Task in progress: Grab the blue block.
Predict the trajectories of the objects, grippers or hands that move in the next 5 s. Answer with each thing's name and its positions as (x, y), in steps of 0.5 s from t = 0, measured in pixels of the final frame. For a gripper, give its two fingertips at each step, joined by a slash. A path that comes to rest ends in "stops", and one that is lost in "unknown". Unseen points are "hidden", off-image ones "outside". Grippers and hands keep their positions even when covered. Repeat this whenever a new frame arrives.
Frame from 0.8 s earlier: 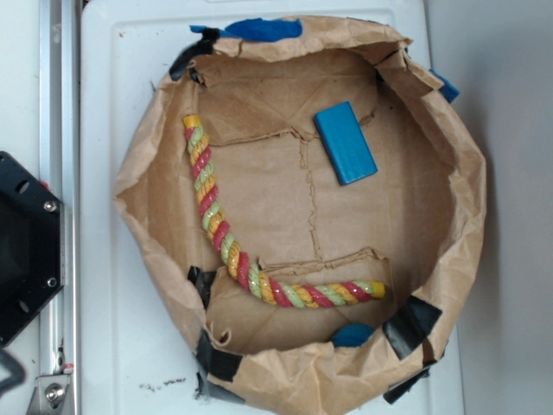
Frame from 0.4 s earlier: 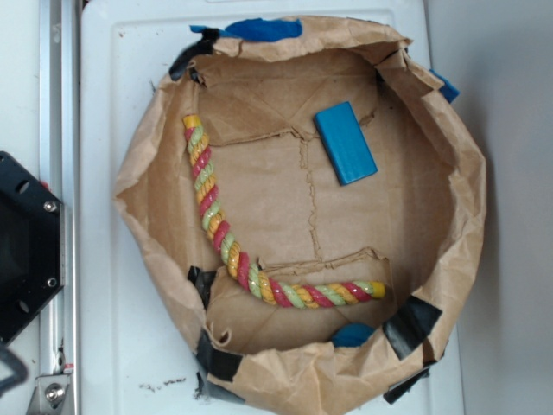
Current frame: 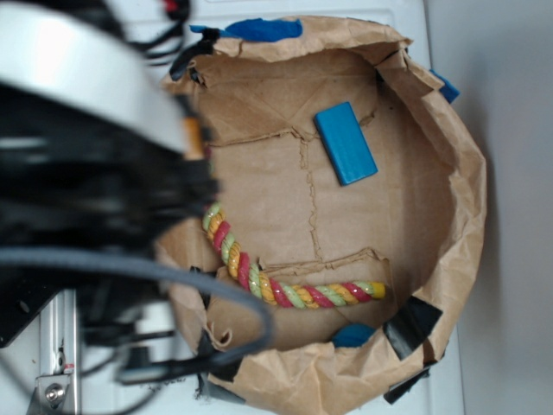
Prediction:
black robot gripper: (108, 223)/(112, 147) (273, 200)/(322, 147) (312, 195)/(375, 150) (341, 190)/(409, 161) (321, 188)/(387, 164) (310, 176)/(376, 151) (312, 151)/(378, 126) (309, 137)/(374, 112) (317, 124)/(380, 99) (325, 115)/(386, 92) (324, 124)/(384, 101)

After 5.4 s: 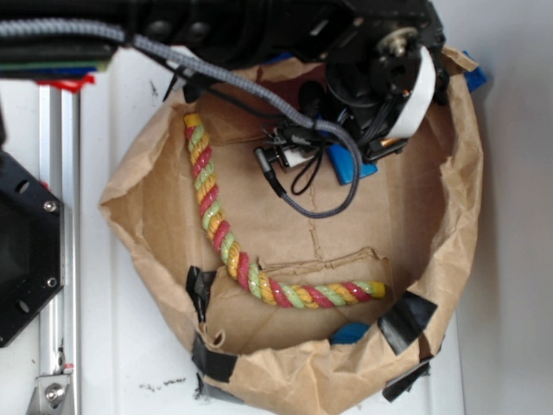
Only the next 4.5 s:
blue rectangular block: (346, 143) (346, 143) (346, 143) (347, 143) (348, 143) (344, 145) (319, 158) (286, 145) (272, 146) (284, 179)
black robot gripper: (321, 137)/(381, 113) (313, 150)/(372, 128) (319, 154)/(377, 131) (325, 151)/(371, 134) (329, 149)/(368, 135) (326, 152)/(364, 137) (301, 169)/(338, 146) (277, 163)/(296, 125) (273, 168)/(272, 121) (289, 201)/(283, 154)

